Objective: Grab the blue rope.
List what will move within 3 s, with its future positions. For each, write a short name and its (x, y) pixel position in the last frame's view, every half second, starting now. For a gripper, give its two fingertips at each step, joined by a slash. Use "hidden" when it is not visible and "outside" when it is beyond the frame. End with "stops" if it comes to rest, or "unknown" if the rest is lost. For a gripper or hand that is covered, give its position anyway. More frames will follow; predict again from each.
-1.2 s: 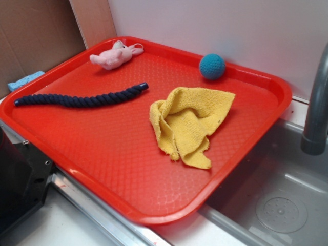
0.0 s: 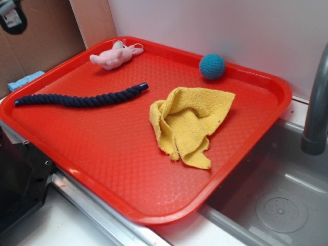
dark blue rope: (82, 101) (82, 101) (82, 101) (81, 102) (80, 103) (72, 98) (60, 59)
robot's right gripper: (13, 12)/(21, 21) (44, 34)/(45, 49) (69, 67)/(70, 85) (81, 91)/(82, 111) (86, 100)/(87, 111) (75, 98)/(78, 105) (63, 57)/(72, 61)

